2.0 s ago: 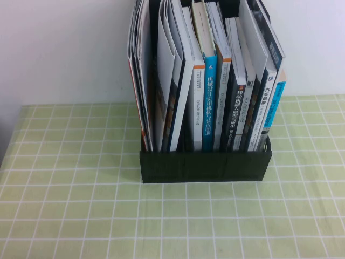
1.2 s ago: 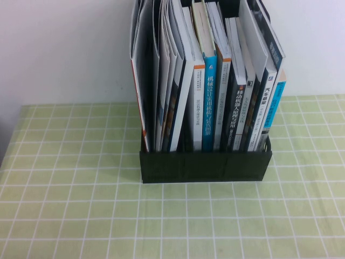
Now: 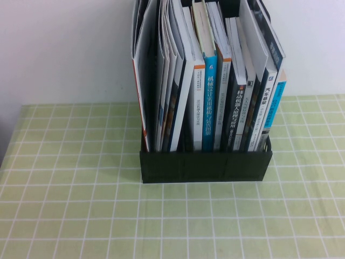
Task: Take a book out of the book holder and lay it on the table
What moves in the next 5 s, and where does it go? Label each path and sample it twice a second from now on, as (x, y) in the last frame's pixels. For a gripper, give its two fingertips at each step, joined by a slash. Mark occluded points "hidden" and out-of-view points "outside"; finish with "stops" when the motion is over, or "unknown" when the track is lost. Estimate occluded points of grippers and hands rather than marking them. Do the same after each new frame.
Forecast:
red and white booklet: (142, 73) (142, 73) (142, 73) (142, 73) (142, 73) (142, 73) (142, 73) (142, 73) (144, 73) (144, 71) (143, 60)
robot's left gripper: outside outside outside (29, 92)/(29, 92) (67, 82)/(67, 82) (89, 59)/(89, 59) (115, 83)/(115, 83) (135, 81)/(135, 81) (141, 92)/(141, 92) (139, 93)/(139, 93) (110, 67)/(110, 67)
robot's right gripper: outside outside outside (342, 128)/(342, 128) (188, 107)/(188, 107) (160, 101)/(160, 101) (119, 76)/(129, 71) (133, 74)/(145, 69) (127, 81)/(139, 77) (127, 65)/(135, 63) (131, 23)/(133, 22)

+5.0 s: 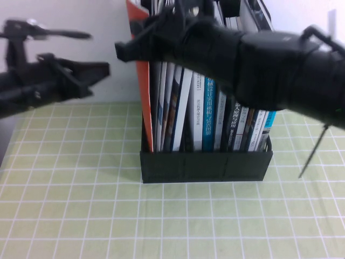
red and white booklet: (143, 60) (111, 88) (212, 160) (265, 133) (253, 171) (241, 208) (233, 231) stops
robot's left gripper: (110, 67)/(110, 67) (61, 46)/(61, 46) (37, 89)/(37, 89) (50, 184)/(50, 184) (50, 172)/(50, 172) (51, 169)/(51, 169) (51, 169)/(51, 169) (71, 199)/(71, 199) outside outside outside
robot's right gripper: (131, 23)/(133, 22) outside (189, 146)/(189, 145) (222, 109)/(223, 108) (188, 216)/(188, 215) (164, 241)/(165, 240) (168, 249)/(176, 219) (150, 254)/(149, 240) (317, 119)/(317, 119) (344, 186)/outside (344, 184)/(344, 184)

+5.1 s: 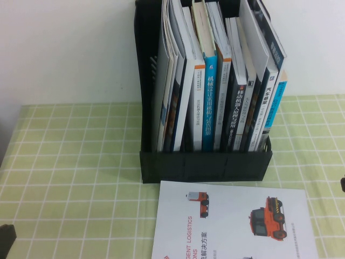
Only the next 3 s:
robot's left gripper: (3, 233)/(3, 233) outside stops
robot's right gripper: (344, 184)/(344, 184) outside outside outside outside outside outside

